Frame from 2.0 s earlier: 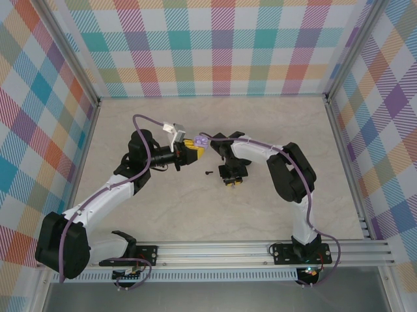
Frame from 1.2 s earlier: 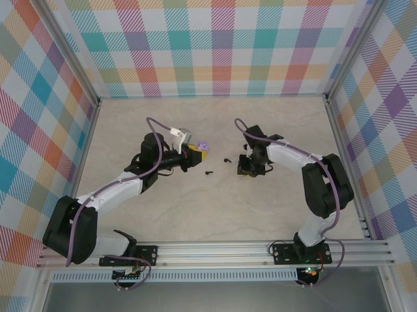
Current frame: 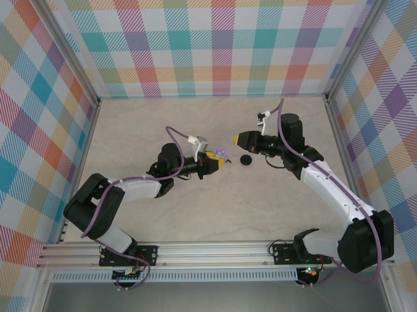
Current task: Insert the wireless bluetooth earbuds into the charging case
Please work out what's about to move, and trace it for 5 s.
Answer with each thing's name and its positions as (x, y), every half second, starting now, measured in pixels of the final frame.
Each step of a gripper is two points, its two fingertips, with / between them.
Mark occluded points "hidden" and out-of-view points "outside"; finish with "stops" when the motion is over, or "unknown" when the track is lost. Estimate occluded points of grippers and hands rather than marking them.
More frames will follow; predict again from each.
purple charging case: (222, 155) (226, 146) (227, 143) (228, 142) (229, 141) (228, 141) (229, 141) (230, 145) (233, 146) (235, 147) (228, 143)
robot's left gripper: (222, 159)/(224, 160) (228, 151)/(229, 153) (229, 147)/(231, 150) (231, 147)/(232, 149) (231, 146)/(232, 149) (231, 145)/(232, 148) (231, 146)/(232, 148) (231, 149)/(232, 152) (235, 151)/(235, 154) (236, 151)/(237, 153) (232, 146)/(233, 148)
robot's right gripper: (234, 139)/(236, 140) (233, 138)/(235, 138) (233, 137)/(235, 138) (233, 137)/(235, 138) (232, 138)/(234, 138) (232, 139)/(234, 139) (233, 141)/(238, 141) (242, 138)/(249, 138) (237, 146)/(243, 147) (239, 145)/(244, 144) (246, 144)/(254, 144)

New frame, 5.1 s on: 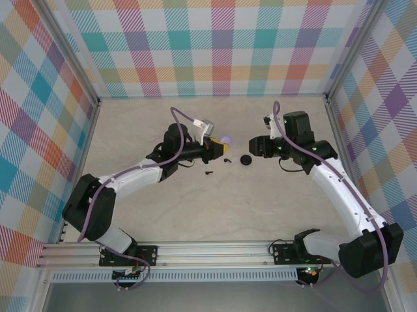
purple charging case: (225, 142) hidden hidden (190, 156) (190, 156) (190, 156) hidden hidden hidden hidden hidden
black charging case: (246, 160) (246, 160) (246, 160) (246, 160) (246, 160) (246, 160) (246, 160) (245, 161) (244, 167) (242, 173) (241, 178)
robot's left gripper: (225, 145)/(227, 146) (199, 146)/(202, 146) (194, 158)/(196, 157) (186, 158)/(197, 157) (177, 147)/(190, 147) (178, 149)/(188, 147) (190, 163)/(201, 161) (191, 166)/(201, 164) (192, 166)/(202, 164) (200, 169)/(210, 167) (222, 165)/(231, 164)
robot's right gripper: (249, 145)/(257, 144) (252, 152)/(261, 151) (252, 153)/(261, 153) (251, 155)/(260, 154) (248, 160)/(258, 159) (246, 154)/(256, 155) (245, 146)/(254, 147) (241, 156)/(249, 156) (236, 165)/(243, 164) (233, 168)/(241, 167) (245, 175)/(254, 177)

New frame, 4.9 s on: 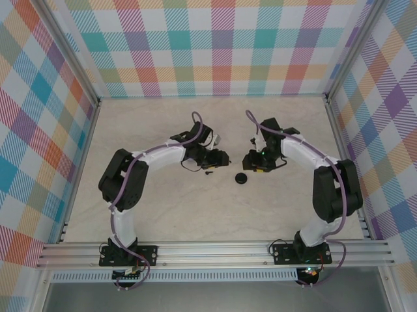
robot's left gripper: (218, 166)/(228, 165) (228, 170)/(237, 168) (233, 172)/(239, 170) (233, 177)/(239, 176) (231, 175)/(238, 174) (231, 175)/(238, 174) (232, 175)/(240, 173) (233, 176)/(240, 174) stops
robot's right gripper: (244, 169)/(253, 170) (243, 179)/(249, 182) (242, 178)/(247, 181) (245, 178)/(249, 180) (246, 174)/(252, 177) (245, 173)/(251, 176) (245, 175)/(250, 177) (244, 176)/(248, 179) stops

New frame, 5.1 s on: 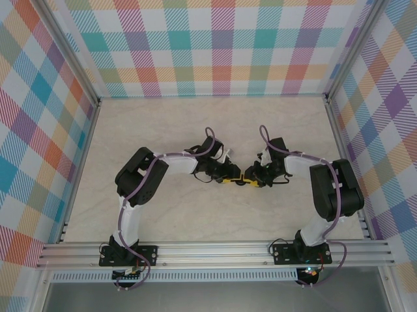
black charging case: (240, 180) (240, 179) (240, 179) (241, 178) (241, 172) (246, 152) stops
robot's left gripper: (235, 180)/(241, 179) (236, 181)/(242, 179) (236, 181)/(242, 179) (238, 179)/(241, 178) (236, 173)/(239, 172) (242, 152)/(243, 152) (242, 152)/(243, 152) (243, 152)/(244, 152) stops
robot's right gripper: (244, 179)/(247, 182) (244, 180)/(246, 181) (244, 180)/(246, 181) (245, 179)/(249, 181) (252, 164)/(257, 167) (250, 159)/(254, 162) (251, 155)/(253, 157) (250, 154)/(253, 156) stops

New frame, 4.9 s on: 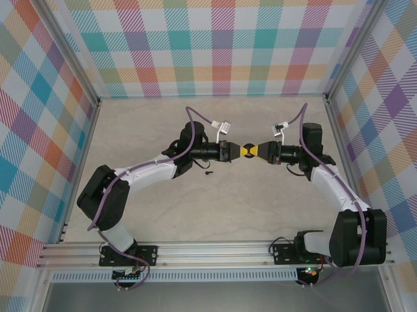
black charging case: (249, 151) (249, 149) (249, 148) (248, 146) (246, 149) (246, 148) (243, 148) (239, 146) (241, 145) stops
robot's left gripper: (245, 153)/(246, 153) (244, 152)/(247, 152) (240, 152)/(246, 152) (242, 149)/(246, 150) (243, 148)/(246, 149) (244, 150)/(245, 151) (242, 149)/(244, 149) (236, 146)/(238, 148) (240, 146)/(241, 149) stops
robot's right gripper: (250, 151)/(251, 153) (251, 150)/(252, 151) (252, 149)/(253, 150) (251, 148)/(252, 148) (249, 150)/(250, 151) (249, 149)/(250, 149) (249, 148)/(253, 148) (255, 145)/(263, 142) (251, 144)/(255, 140) (247, 148)/(250, 143) (246, 148)/(250, 144)

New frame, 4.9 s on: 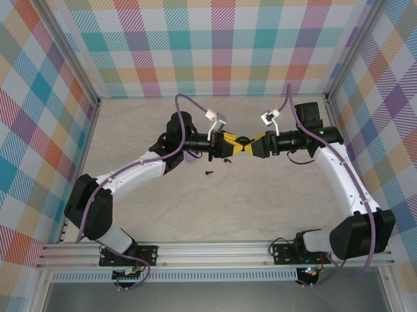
black charging case: (243, 144) (240, 144) (237, 145) (225, 146) (215, 147) (212, 147) stops
robot's left gripper: (241, 145)/(242, 147) (241, 148)/(241, 151) (239, 149)/(240, 152) (221, 147)/(222, 149) (211, 149)/(212, 151) stops
robot's right gripper: (246, 148)/(250, 144) (247, 143)/(253, 139) (248, 141)/(256, 137) (249, 143)/(259, 144) (230, 153)/(239, 151) (222, 158)/(230, 154) (222, 161)/(230, 157) (225, 161)/(231, 158) stops

